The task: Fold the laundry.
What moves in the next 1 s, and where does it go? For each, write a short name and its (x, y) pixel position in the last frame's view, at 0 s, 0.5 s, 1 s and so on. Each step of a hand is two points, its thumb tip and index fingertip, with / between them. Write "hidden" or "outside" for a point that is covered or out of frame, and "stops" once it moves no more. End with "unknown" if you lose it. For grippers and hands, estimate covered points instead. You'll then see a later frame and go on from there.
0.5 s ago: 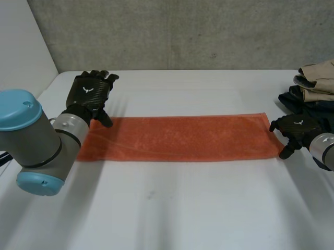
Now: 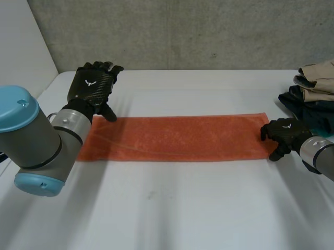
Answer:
orange towel: (178, 138) (203, 141) (193, 140)
left robot hand: (114, 120)/(122, 69) (112, 115)/(119, 62) (97, 100)/(99, 44)
right robot hand: (271, 159)/(263, 139) outside (189, 107)/(175, 94)

